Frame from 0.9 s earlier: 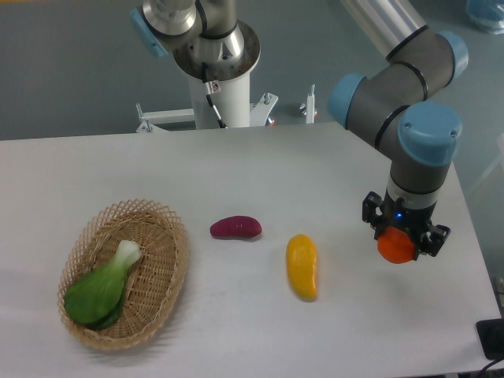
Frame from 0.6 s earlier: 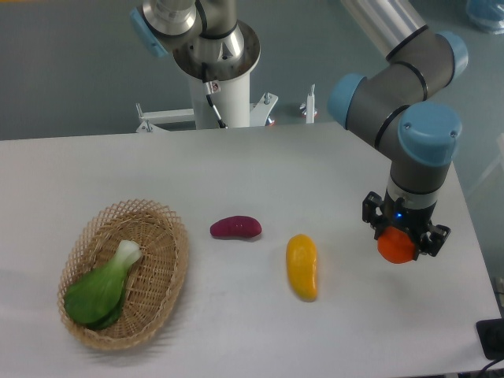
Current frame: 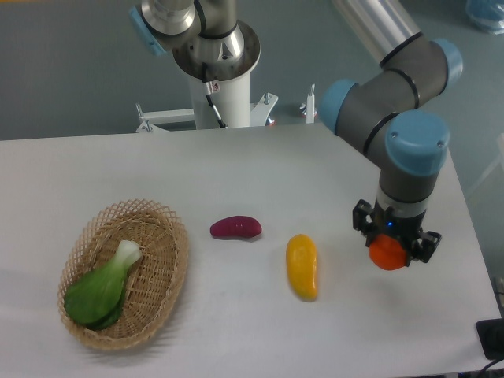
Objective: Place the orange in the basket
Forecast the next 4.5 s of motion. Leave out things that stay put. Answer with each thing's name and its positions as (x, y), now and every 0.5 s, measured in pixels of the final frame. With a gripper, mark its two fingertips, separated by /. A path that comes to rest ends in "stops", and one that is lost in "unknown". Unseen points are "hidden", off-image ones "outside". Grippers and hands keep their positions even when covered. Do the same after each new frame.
orange: (388, 251) (355, 268) (302, 284) (218, 297) (153, 303) (144, 306) (139, 310) (136, 312) stops
gripper: (410, 257)/(379, 242) (372, 277)/(341, 262) (324, 292)/(294, 276) (233, 308)/(206, 290) (148, 314)/(125, 294) (123, 311)/(94, 283) (123, 310)/(89, 278) (208, 310)/(165, 284) (310, 298)/(263, 276) (382, 272)/(337, 250)

